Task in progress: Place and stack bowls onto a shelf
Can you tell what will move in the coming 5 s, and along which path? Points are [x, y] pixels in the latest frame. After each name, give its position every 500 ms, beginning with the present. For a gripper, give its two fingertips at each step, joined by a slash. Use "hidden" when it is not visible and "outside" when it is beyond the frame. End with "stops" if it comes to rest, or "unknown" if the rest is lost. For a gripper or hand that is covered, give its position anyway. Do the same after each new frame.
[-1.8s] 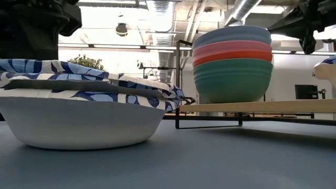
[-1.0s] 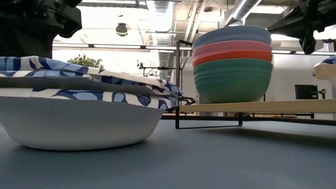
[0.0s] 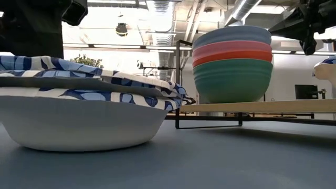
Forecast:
blue-patterned paper bowl: [83, 93] [83, 93] [83, 93] [83, 93] [83, 93] [81, 93] [80, 93] [82, 89] [111, 52] [134, 13] hidden
robot's left gripper: [50, 73]/[60, 61] [31, 99]/[44, 90] [25, 94]/[40, 84] [40, 75]/[52, 66] [45, 76]/[52, 70] [35, 87]/[42, 82] [40, 81]/[41, 81] [57, 60]/[57, 60] [71, 33]/[71, 33] outside outside
robot's right gripper: [269, 32]/[269, 35] [269, 34]/[269, 37] [269, 35]/[270, 38] [267, 38]/[268, 41] [267, 38]/[268, 41] [267, 38]/[268, 41] [267, 38]/[268, 41] [267, 38]/[268, 41] [268, 37]/[268, 40] [268, 39]/[268, 41] [269, 44]/[269, 47]

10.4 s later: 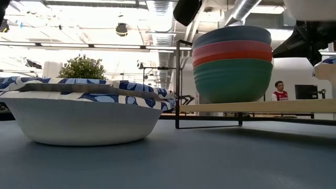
blue-patterned paper bowl: [321, 2] [326, 7] [330, 11] [333, 20] [334, 31] [334, 36] [333, 46] [334, 51] [334, 56] [334, 61] [334, 62]
robot's left gripper: outside outside outside outside [322, 10]/[322, 10] [316, 14]/[327, 1] outside outside outside outside outside

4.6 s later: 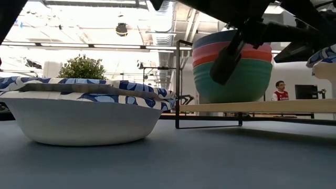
blue-patterned paper bowl: [85, 106] [85, 106] [85, 106] [85, 106] [85, 106] [85, 106] [83, 105] [76, 101] [80, 66] [149, 18] [255, 0]
blue-patterned paper bowl: [85, 117] [85, 117] [85, 117] [85, 117] [85, 117] [85, 117] [83, 117] [76, 116] [72, 115] stops
robot's left gripper: outside outside outside [86, 11]/outside [54, 48]/[29, 27] [27, 85]/outside [19, 83]/outside [37, 83]/[36, 83] [62, 25]/[62, 25] outside outside
robot's right gripper: [274, 59]/[274, 61] [278, 54]/[278, 57] [285, 52]/[284, 55] [282, 52]/[282, 55] stops

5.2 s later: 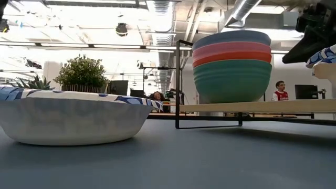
blue-patterned paper bowl: [297, 0] [316, 3] [320, 20] [324, 37] [331, 37] [332, 38] [332, 39] [333, 46] [334, 57] stops
robot's right gripper: [283, 59]/[282, 61] [284, 64]/[284, 66] [284, 66]/[284, 68] [284, 67]/[284, 69] [284, 67]/[285, 69] [284, 67]/[285, 69] [285, 68]/[285, 70] stops

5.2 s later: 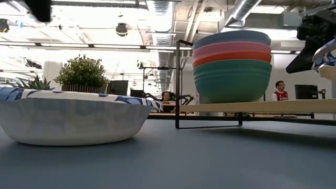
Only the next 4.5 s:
blue-patterned paper bowl: [72, 115] [72, 115] [75, 115] [79, 115] [83, 114] [147, 63] [226, 0] [270, 9] [314, 17] [323, 17]
robot's left gripper: [46, 14]/outside outside [21, 70]/outside [19, 79]/outside [27, 115]/[1, 117] [127, 3]/[127, 3] outside outside outside outside

